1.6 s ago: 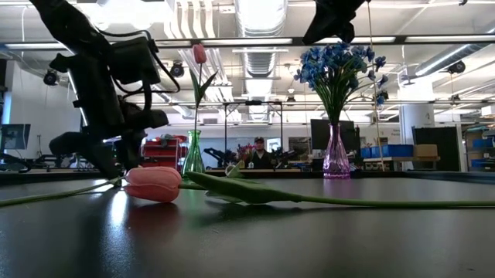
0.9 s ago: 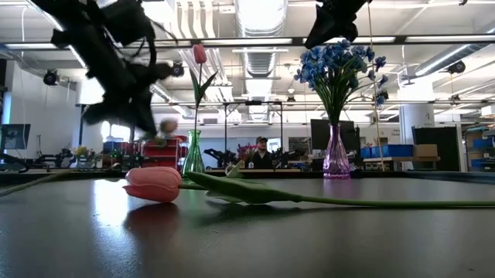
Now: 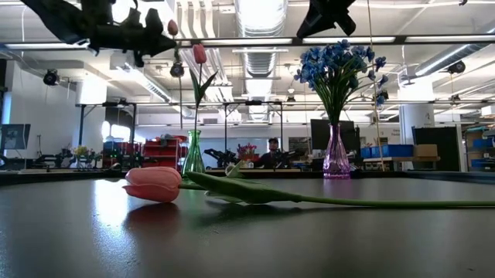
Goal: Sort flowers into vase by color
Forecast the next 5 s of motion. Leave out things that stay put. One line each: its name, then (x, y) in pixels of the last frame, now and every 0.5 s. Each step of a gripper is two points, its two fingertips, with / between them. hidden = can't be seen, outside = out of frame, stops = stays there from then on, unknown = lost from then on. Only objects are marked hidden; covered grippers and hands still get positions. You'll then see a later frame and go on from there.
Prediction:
pink tulip: (177, 71) (192, 73) (193, 79) (193, 86) (190, 92) (189, 97) (193, 113) (194, 117) stops
robot's left gripper: (178, 45)/(178, 45) (193, 44)/(193, 44) (196, 48)/(196, 48) (194, 58)/(194, 58) (191, 62)/(192, 60) (172, 54)/(176, 50) (191, 76)/(194, 73) (186, 90)/(194, 84) (165, 88)/(173, 79) (174, 116)/(182, 108) (190, 162)/(204, 156)

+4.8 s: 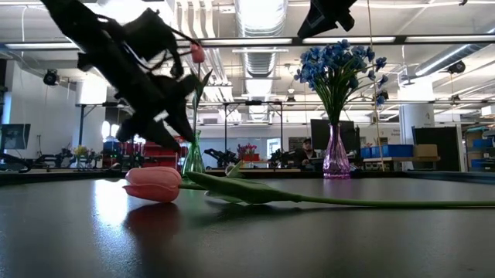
pink tulip: (229, 181) (229, 181) (227, 143) (224, 104) hidden hidden hidden hidden (205, 83) (204, 90) (203, 94)
robot's left gripper: (179, 149)/(191, 142) (196, 181)/(212, 179) (193, 187)/(199, 187) (206, 111)/(206, 111) outside outside outside outside outside (145, 1)/outside (145, 2)/outside
robot's right gripper: (299, 37)/(301, 38) (305, 28)/(307, 30) (314, 14)/(315, 16) (313, 5)/(315, 9) outside outside outside outside (205, 33)/(205, 33) (197, 57)/(197, 57) (196, 57)/(196, 57)

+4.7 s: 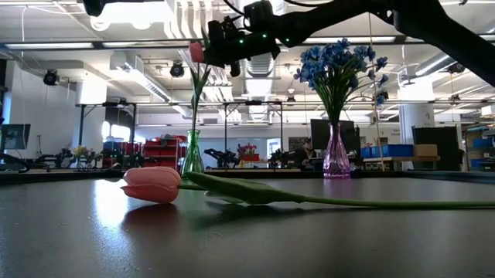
pink tulip: (203, 94) (203, 94) (203, 100) (204, 106) (204, 111) (202, 115) (202, 115) (202, 115) (202, 115) hidden hidden
pink tulip: (278, 195) (278, 195) (278, 195) (278, 195) (278, 195) (278, 195) (278, 195) (278, 195) (278, 195) (257, 171) (203, 113)
robot's left gripper: (145, 1)/outside (145, 2)/outside (145, 2)/outside (147, 5)/outside (146, 7)/outside (146, 7)/outside (154, 18)/(154, 17) (151, 21)/(151, 21) (146, 11)/(146, 11) (135, 13)/(135, 13) outside
robot's right gripper: (196, 57)/(196, 57) (196, 57)/(196, 57) (198, 61)/(198, 61) (197, 71)/(202, 78) (202, 62)/(209, 71) (210, 35)/(219, 47) (251, 15)/(251, 15) (283, 15)/(283, 34) (234, 110)/(242, 127) (225, 191)/(227, 194) (158, 100)/(158, 101)

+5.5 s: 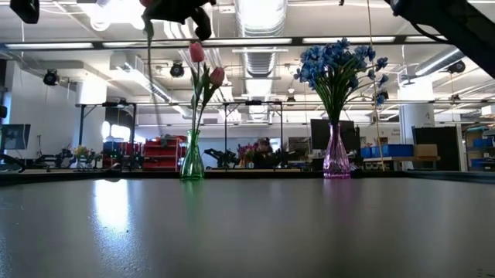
pink tulip: (149, 54) (179, 43) (199, 61) (199, 79) (198, 90) (197, 98) (199, 98) (200, 103) (200, 106) stops
robot's left gripper: outside outside outside outside outside outside outside outside outside outside (152, 25)/(152, 25)
robot's right gripper: (147, 12)/(147, 12) (187, 7)/(188, 7) (205, 25)/(205, 26) (201, 42)/(201, 42) (195, 58)/(195, 58) (192, 64)/(195, 65) (195, 52)/(203, 57) (200, 62)/(209, 68) (210, 47)/(222, 57) (221, 37)/(222, 38) (225, 54)/(225, 54)

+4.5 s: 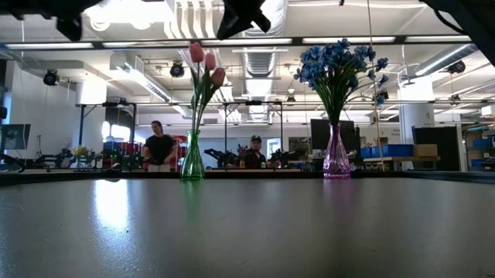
robot's left gripper: outside (152, 25)/(152, 25) (177, 47)/(177, 47) (156, 71)/(156, 71) (129, 80)/(129, 80) (135, 92)/(135, 92) (137, 116)/(137, 116) (137, 121)/(137, 121) stops
robot's right gripper: (221, 37)/(222, 38) (225, 54)/(225, 54) (309, 59)/(309, 59) (357, 77)/(357, 77) (386, 69)/(386, 69) (378, 89)/(378, 89) (377, 82)/(377, 82) stops

